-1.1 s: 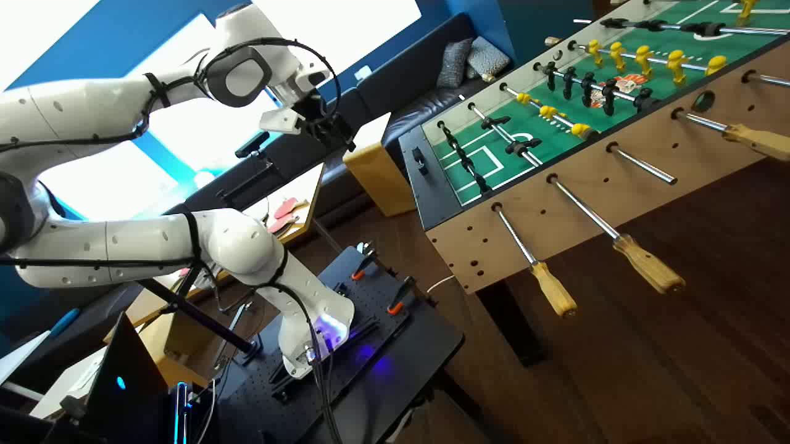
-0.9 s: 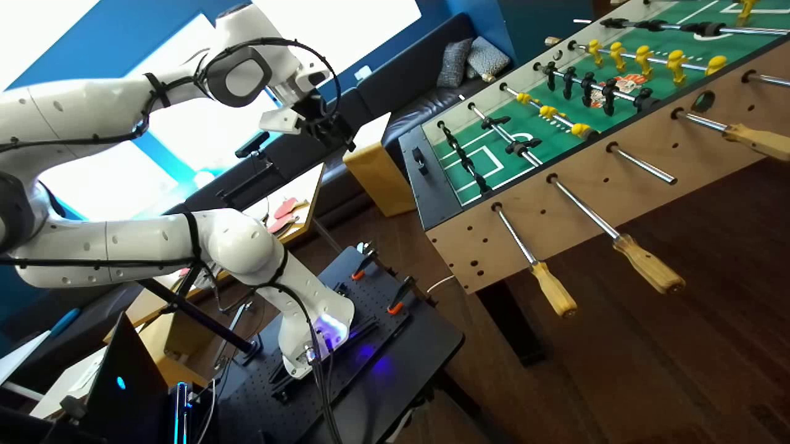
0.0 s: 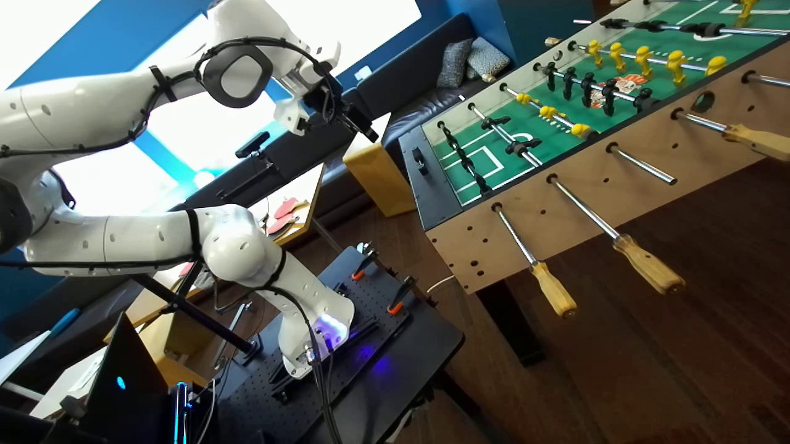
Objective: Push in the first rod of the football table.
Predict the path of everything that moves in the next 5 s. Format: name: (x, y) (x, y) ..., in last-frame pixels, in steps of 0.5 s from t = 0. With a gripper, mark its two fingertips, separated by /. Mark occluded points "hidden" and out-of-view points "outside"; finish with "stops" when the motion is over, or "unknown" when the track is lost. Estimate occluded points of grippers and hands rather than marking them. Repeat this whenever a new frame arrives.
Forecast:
gripper: (376, 137)/(357, 129) (422, 148)/(409, 130) (435, 166)/(429, 145) (445, 171)/(448, 141) (493, 223)/(512, 183) (500, 247)/(525, 207) (492, 264)/(526, 228) (503, 277)/(545, 248) (535, 291)/(576, 262) (538, 295)/(579, 266) (534, 310)/(575, 283)

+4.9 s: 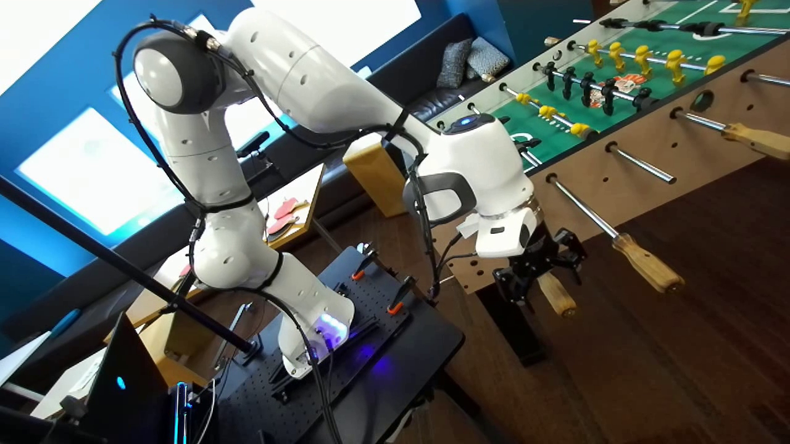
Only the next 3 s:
foosball rod with wooden handle: (509, 222) (509, 222) (509, 222) (509, 222) (500, 210) (485, 188) (479, 179)
gripper: (535, 309)/(576, 282) (531, 312)/(571, 287) (548, 305)/(569, 291) (550, 303)/(569, 291) (539, 285)/(556, 274) (517, 251)/(532, 240) (512, 242)/(526, 232)

